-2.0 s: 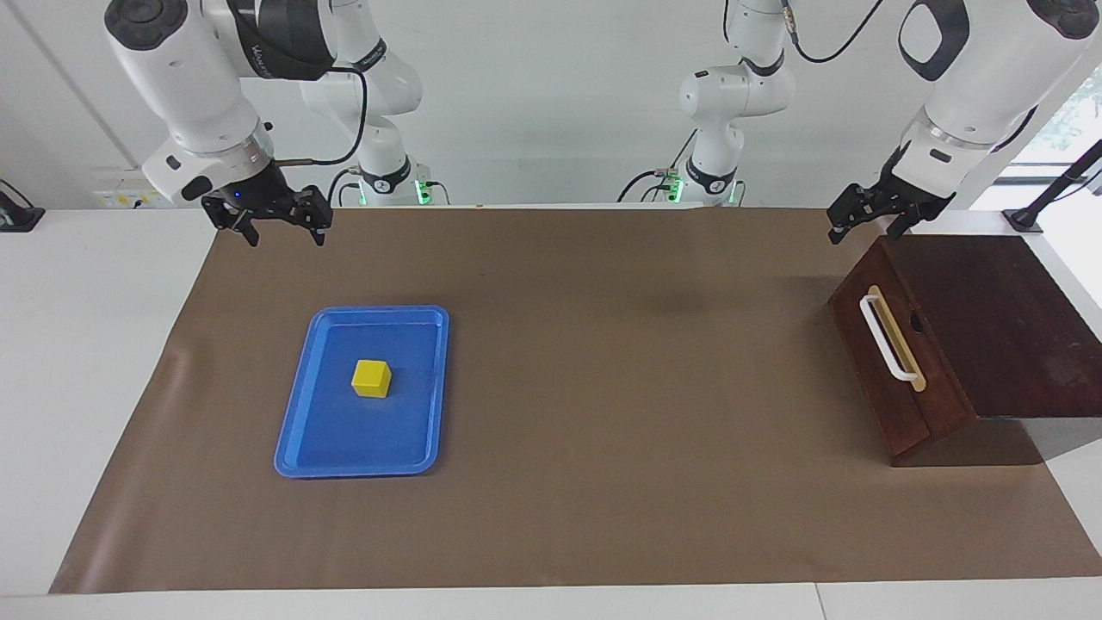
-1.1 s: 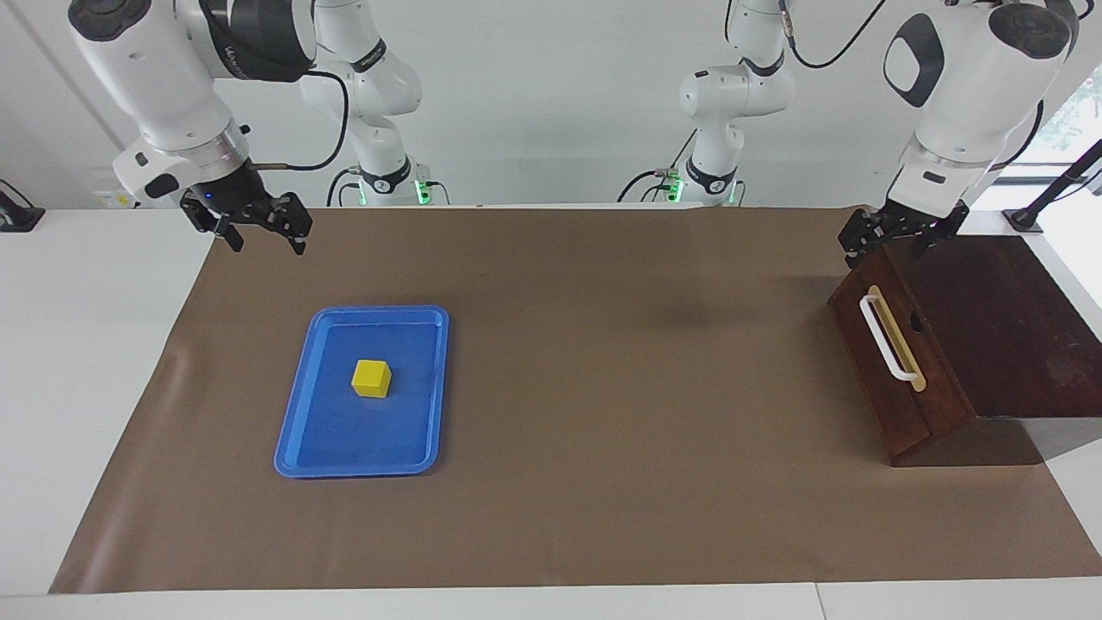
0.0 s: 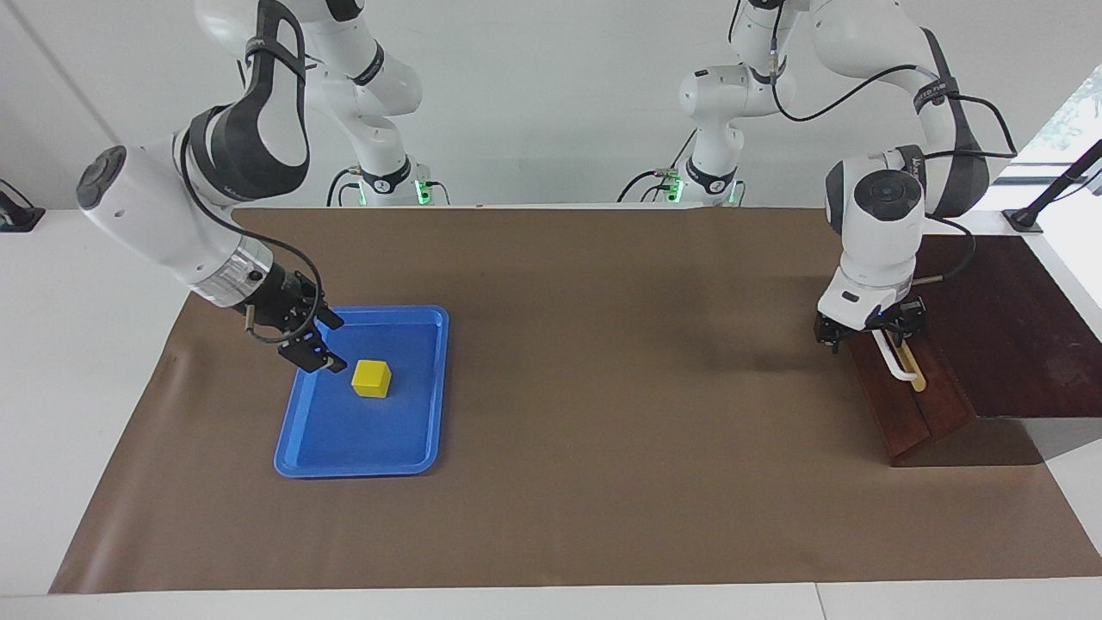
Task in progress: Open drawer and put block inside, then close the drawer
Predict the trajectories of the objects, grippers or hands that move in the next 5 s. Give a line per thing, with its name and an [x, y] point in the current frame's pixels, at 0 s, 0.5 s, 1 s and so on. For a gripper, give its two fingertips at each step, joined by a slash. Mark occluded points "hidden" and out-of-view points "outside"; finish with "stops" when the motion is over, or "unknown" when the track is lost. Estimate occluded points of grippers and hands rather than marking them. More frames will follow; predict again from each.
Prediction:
wooden drawer with white handle: [947, 343] [946, 343] [929, 344] [889, 343] [868, 343] stops
robot's left gripper: [844, 353]/[902, 346] [835, 360]/[892, 354] [800, 372]/[853, 362] [747, 372]/[798, 362] [749, 369]/[801, 357] [758, 349]/[808, 331] [756, 336]/[790, 303] [750, 327]/[770, 286] [757, 325]/[766, 281] [770, 332]/[767, 286] [771, 334]/[763, 288]
robot's right gripper: [351, 335]/[349, 377] [353, 343]/[343, 387] [355, 339]/[346, 381] [362, 344]/[352, 385] [363, 353]/[350, 393] [368, 356]/[356, 395] [367, 360]/[355, 397] [371, 364]/[360, 396] stops

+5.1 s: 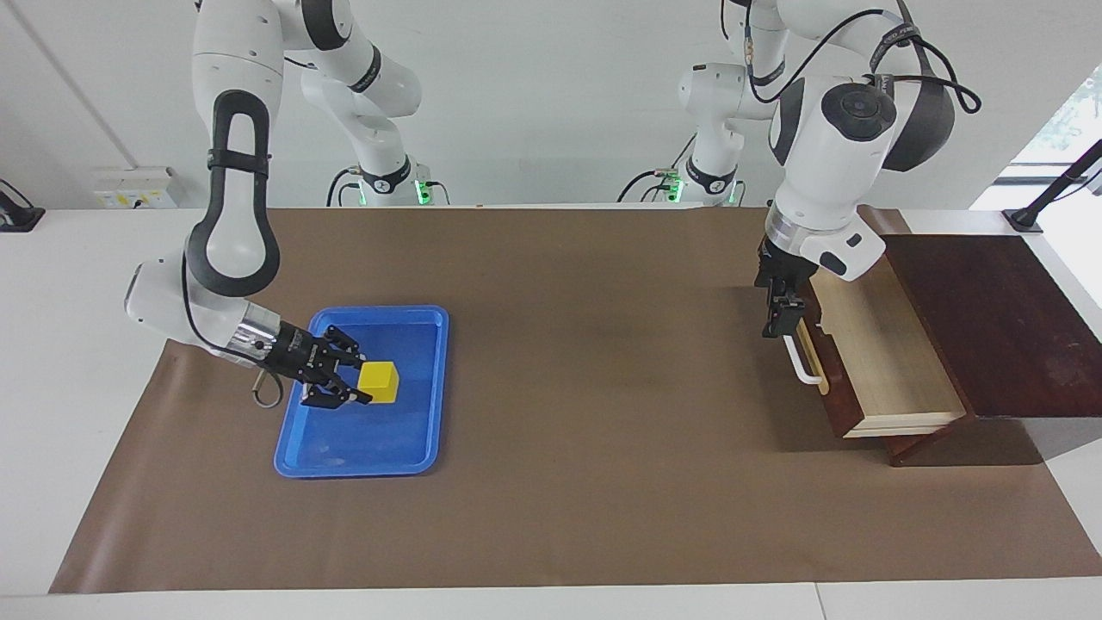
yellow block: [379, 381] [492, 375] [591, 346] [607, 340] [611, 341] [611, 341] [611, 343] [611, 343] [613, 343] [632, 339] [785, 312]
robot's left gripper: [772, 335]/[763, 288] [785, 340]/[767, 295] [769, 341]/[744, 296] [706, 353]/[682, 307] [637, 358]/[619, 314] [630, 368]/[613, 325] [622, 364]/[609, 328] [623, 362]/[614, 337] [620, 361]/[611, 336] [662, 351]/[652, 324] [825, 326]/[811, 298]
robot's right gripper: [376, 373]/[370, 399] [480, 371]/[480, 400] [581, 337]/[587, 363] [595, 333]/[602, 360] [599, 335]/[605, 362] [600, 335]/[606, 361] [601, 338]/[606, 365] [602, 337]/[608, 363] [593, 334]/[599, 374] [507, 330]/[508, 377] [399, 287]/[415, 327]

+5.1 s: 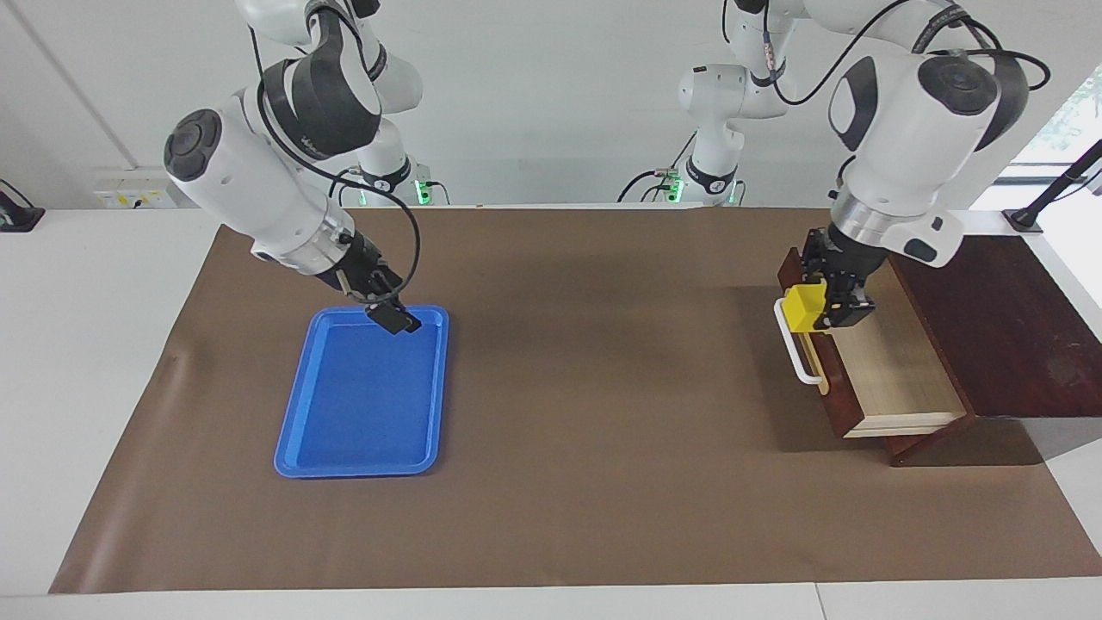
yellow block: [804, 308] [889, 317] [870, 332] [852, 329] [854, 328] [856, 327] [868, 325] hidden hidden hidden hidden
wooden drawer with white handle: [868, 343] [868, 343] [868, 343] [868, 343] [868, 343] [868, 343] [882, 339] [930, 339] [945, 341] stops
robot's left gripper: [841, 325]/[827, 297] [905, 339]/[895, 312] [881, 352]/[871, 326] [863, 347]/[852, 319] [890, 342]/[869, 300] [802, 349]/[793, 306] [834, 352]/[821, 309] [898, 347]/[878, 305] [918, 343]/[897, 302] [885, 292]/[904, 255] [832, 249]/[878, 232]
robot's right gripper: [385, 282]/[404, 320] [292, 255]/[345, 271] [259, 264]/[321, 267] [253, 269]/[318, 268] [239, 268]/[303, 267] stops

